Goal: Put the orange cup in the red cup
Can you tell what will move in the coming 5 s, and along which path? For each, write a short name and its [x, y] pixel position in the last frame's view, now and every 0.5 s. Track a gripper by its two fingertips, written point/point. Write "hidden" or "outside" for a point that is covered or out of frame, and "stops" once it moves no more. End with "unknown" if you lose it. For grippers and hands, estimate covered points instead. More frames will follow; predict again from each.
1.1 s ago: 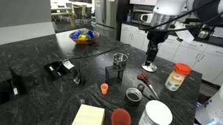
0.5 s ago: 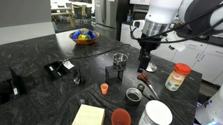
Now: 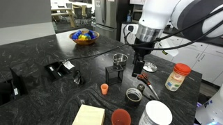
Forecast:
small orange cup: [104, 89] [104, 89] [104, 89] [104, 89] [104, 89] [104, 89] [104, 89] [104, 87] [108, 82] [118, 92] [124, 105]
gripper: [134, 64]/[134, 75] [133, 64]/[132, 76] [118, 72]/[118, 85] [107, 81]/[107, 94] [104, 83]/[104, 95] [105, 83]/[106, 95] [105, 85]/[106, 96] [103, 83]/[103, 89] [106, 77]/[107, 83] [115, 84]/[118, 92] [125, 106]/[129, 116]

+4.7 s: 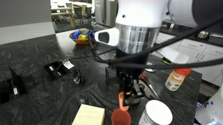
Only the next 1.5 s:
small orange cup: [125, 101] [124, 109] [122, 117] [121, 121]
gripper: [121, 94]/[125, 104] [125, 111]/[129, 121] [120, 110]/[124, 119] [118, 107]/[124, 122]

